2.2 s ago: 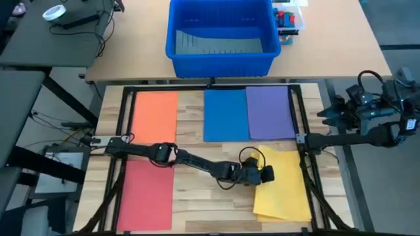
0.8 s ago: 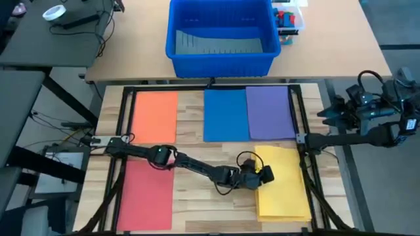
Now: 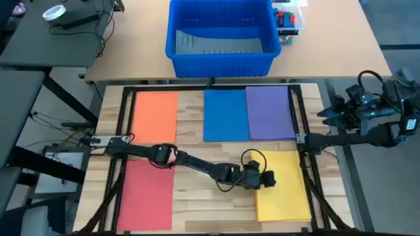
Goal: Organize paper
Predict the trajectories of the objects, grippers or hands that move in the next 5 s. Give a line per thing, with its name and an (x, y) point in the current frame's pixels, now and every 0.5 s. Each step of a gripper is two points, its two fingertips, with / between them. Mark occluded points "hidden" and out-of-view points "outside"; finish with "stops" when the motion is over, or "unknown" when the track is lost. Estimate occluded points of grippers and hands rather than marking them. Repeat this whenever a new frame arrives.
left gripper: (257, 185)/(257, 184) (257, 182)/(257, 181) (261, 183)/(261, 182) (260, 184)/(260, 182) (259, 185)/(259, 183) (254, 184)/(257, 183) (250, 185)/(257, 182) (247, 186)/(258, 183) (246, 186)/(258, 182) (234, 174)/(244, 170) (198, 136)/(203, 133)
right gripper: (317, 115)/(322, 122) (317, 115)/(322, 122) (317, 115)/(322, 122) (317, 115)/(322, 122) (317, 115)/(322, 122) (317, 115)/(322, 122) (317, 115)/(322, 122) (316, 116)/(322, 125) (317, 116)/(322, 125) (297, 116)/(300, 127) (249, 115)/(249, 116)

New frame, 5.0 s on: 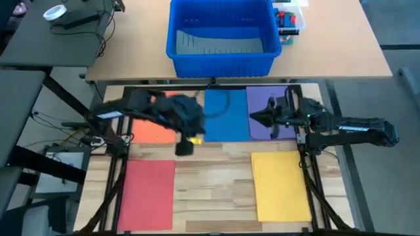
left gripper: (198, 136)/(203, 133) (184, 127)/(186, 125) (196, 136)/(196, 134) (196, 137)/(196, 136) (194, 140)/(194, 139) (179, 145)/(179, 144) (169, 142)/(169, 140) (165, 140)/(165, 139) stops
right gripper: (249, 115)/(249, 116) (254, 135)/(254, 136) (263, 134)/(263, 135) (262, 138)/(262, 139) stops

